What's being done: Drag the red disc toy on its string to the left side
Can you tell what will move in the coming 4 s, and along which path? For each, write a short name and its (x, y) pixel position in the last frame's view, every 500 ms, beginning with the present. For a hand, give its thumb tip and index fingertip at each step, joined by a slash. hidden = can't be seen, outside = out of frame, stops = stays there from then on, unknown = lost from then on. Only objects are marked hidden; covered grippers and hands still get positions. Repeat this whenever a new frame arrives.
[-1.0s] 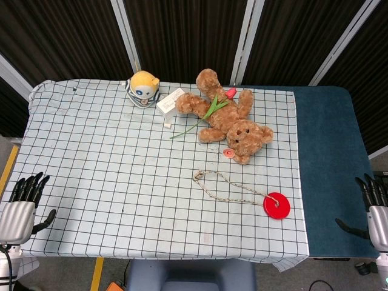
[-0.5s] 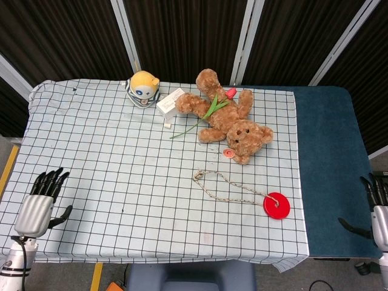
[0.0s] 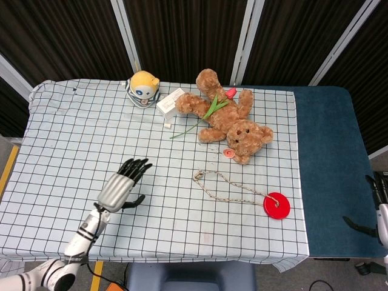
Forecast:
red disc toy on a string: (276, 206) (276, 206) (276, 206) (276, 206) (276, 206) (246, 196) (170, 186) (111, 185) (95, 186)
left robot hand: (144, 196)/(152, 164) (195, 193)/(209, 164) (206, 187)/(218, 161) (208, 184)/(216, 165) (201, 177)/(204, 168) (160, 169)/(161, 165) (72, 173)/(72, 169) outside (60, 169)/(60, 164)
right robot hand: (344, 217)/(366, 176) (352, 220)/(378, 179) (353, 220)/(380, 179) (353, 220)/(380, 179) (352, 220)/(377, 178) (342, 218)/(365, 177) (335, 217)/(355, 177) (332, 218)/(352, 177) (332, 219)/(351, 178)

